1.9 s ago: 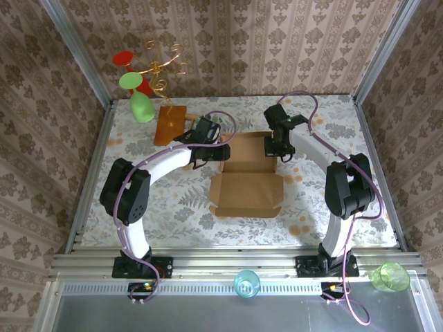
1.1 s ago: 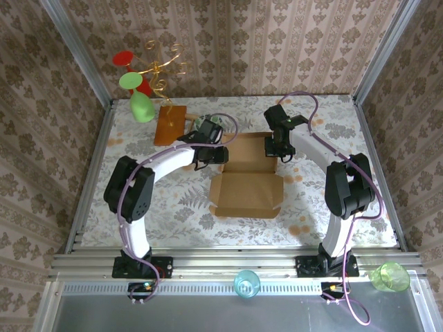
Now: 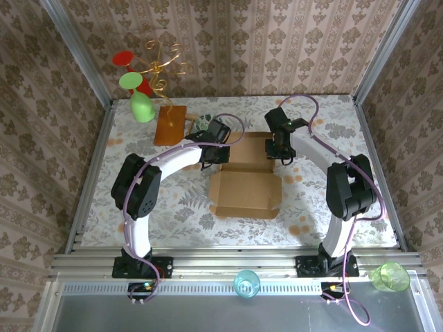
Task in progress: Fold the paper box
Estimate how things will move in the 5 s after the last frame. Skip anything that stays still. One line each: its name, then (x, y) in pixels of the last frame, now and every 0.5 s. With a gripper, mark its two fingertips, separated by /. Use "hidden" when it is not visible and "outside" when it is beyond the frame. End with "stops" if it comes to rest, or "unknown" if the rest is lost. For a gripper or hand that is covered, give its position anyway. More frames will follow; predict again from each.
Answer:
brown cardboard box: (246, 176) (249, 174) (250, 174) (249, 175) (249, 176) (253, 171) (260, 163) (267, 155) (266, 152) (262, 149) (236, 154)
robot's left gripper: (221, 157)/(221, 157) (222, 156)/(222, 156) (223, 154)/(224, 154) (223, 155)/(223, 155) (223, 156)/(223, 156) (223, 155)/(225, 155) (217, 139)/(229, 137) (219, 168)/(229, 160) (230, 170)/(238, 162) (229, 161)/(230, 161) (207, 137)/(207, 137)
robot's right gripper: (273, 155)/(280, 155) (275, 152)/(276, 152) (277, 152)/(278, 152) (276, 147)/(283, 146) (276, 149)/(283, 148) (279, 151)/(280, 151) (294, 153)/(295, 153) (307, 154)/(307, 155) (303, 156)/(303, 156) (295, 153)/(304, 162) (288, 124)/(297, 128)

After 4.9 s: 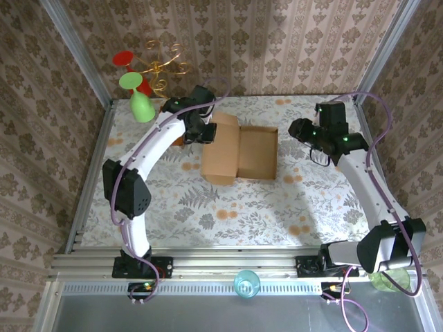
brown cardboard box: (237, 150) (231, 170) (227, 178) (225, 177) (232, 166) (236, 160) (239, 156) (239, 156) (241, 152) (243, 146) (252, 147)
robot's left gripper: (207, 140)/(207, 140) (211, 138)/(211, 138) (214, 143)/(214, 144) (213, 142)/(213, 142) (205, 123)/(215, 133) (180, 145)/(192, 147) (195, 140)/(205, 141) (207, 144)/(210, 144) (213, 140)/(213, 140) (216, 132)/(217, 132) (226, 143)/(226, 143)
robot's right gripper: (292, 129)/(301, 134) (263, 127)/(272, 121) (240, 139)/(245, 132) (239, 140)/(240, 138) (244, 137)/(245, 137) (263, 129)/(263, 129) (263, 130)/(263, 130) (263, 130)/(263, 130) (265, 131)/(265, 130) (267, 126)/(267, 126) (275, 133)/(276, 133)

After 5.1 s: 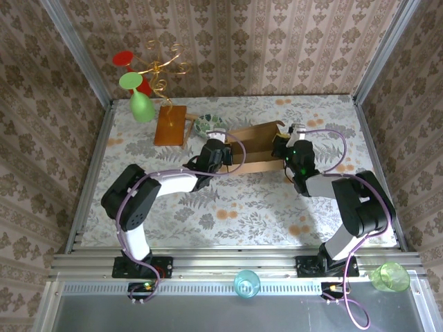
brown cardboard box: (255, 148) (262, 158) (269, 167) (270, 174) (270, 174) (270, 174) (270, 173) (270, 173) (270, 172) (272, 174) (274, 174)
robot's left gripper: (227, 144)/(228, 144) (234, 149)/(234, 149) (241, 153)/(241, 154) (245, 156)/(245, 157) (246, 156)/(246, 156) (246, 156)/(246, 156) (244, 157)/(248, 159) (237, 159)/(248, 163) (221, 164)/(232, 167) (215, 178)/(222, 166) (233, 176)/(235, 159)
robot's right gripper: (276, 135)/(277, 135) (282, 143)/(284, 144) (285, 158)/(291, 161) (289, 166)/(297, 174) (289, 153)/(294, 165) (279, 146)/(281, 159) (279, 150)/(279, 153) (278, 155)/(278, 155) (278, 159)/(278, 160) (278, 162)/(278, 162) (280, 166)/(280, 166)

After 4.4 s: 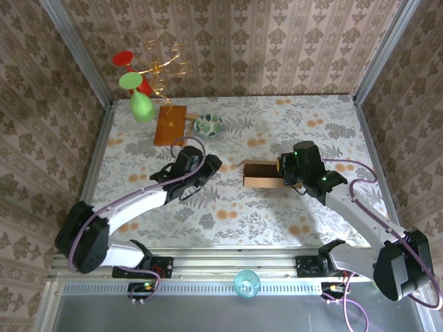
brown cardboard box: (271, 174) (273, 174) (276, 174) (278, 174) (278, 174) (279, 174) (278, 172) (278, 169) (275, 167) (267, 165) (267, 165)
robot's left gripper: (211, 172)/(219, 163) (233, 177)/(235, 160) (231, 174)/(233, 161) (237, 167)/(246, 159) (243, 181)/(253, 175) (245, 174)/(254, 169) (250, 178)/(257, 174) (256, 176)/(256, 175) (247, 177)/(247, 177) stops
robot's right gripper: (278, 162)/(278, 162) (279, 165)/(279, 165) (283, 175)/(283, 176) (288, 180)/(291, 192) (294, 177)/(299, 190) (294, 189)/(298, 198) (294, 190)/(298, 198) (295, 179)/(301, 188) (296, 154)/(310, 165) (287, 139)/(300, 150) (273, 145)/(288, 152)

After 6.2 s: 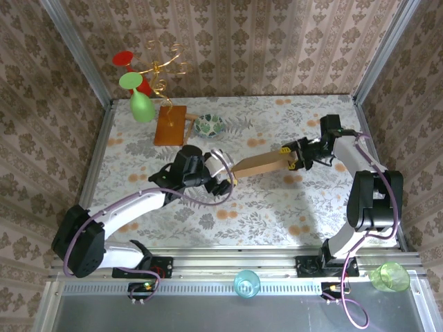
brown cardboard box: (262, 165) (261, 168) (260, 167) (258, 166) (253, 165) (245, 175) stops
robot's left gripper: (224, 161)/(235, 180) (235, 162)/(240, 183) (244, 163)/(246, 179) (244, 165)/(246, 175) (237, 167)/(238, 176) (228, 175)/(229, 183) (227, 174)/(229, 182) (228, 173)/(229, 180) stops
robot's right gripper: (280, 153)/(283, 163) (278, 159)/(280, 169) (276, 158)/(278, 168) (275, 154)/(278, 170) (287, 136)/(292, 155) (277, 143)/(286, 146) (270, 156)/(278, 154) (271, 161)/(278, 159) (271, 159)/(274, 158) stops

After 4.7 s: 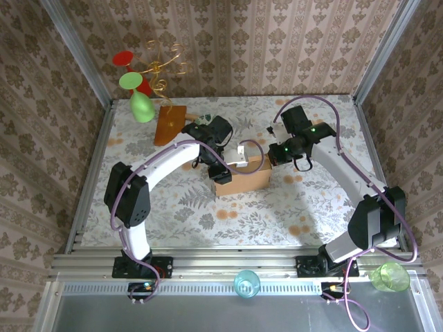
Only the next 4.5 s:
robot's left gripper: (226, 171)/(228, 180) (225, 169)/(229, 179) (226, 168)/(231, 179) (226, 162)/(233, 175) (227, 165)/(234, 178) (221, 159)/(235, 179) (209, 137)/(229, 152) (203, 139)/(213, 143) (241, 216)/(242, 220) (243, 192)/(246, 195)

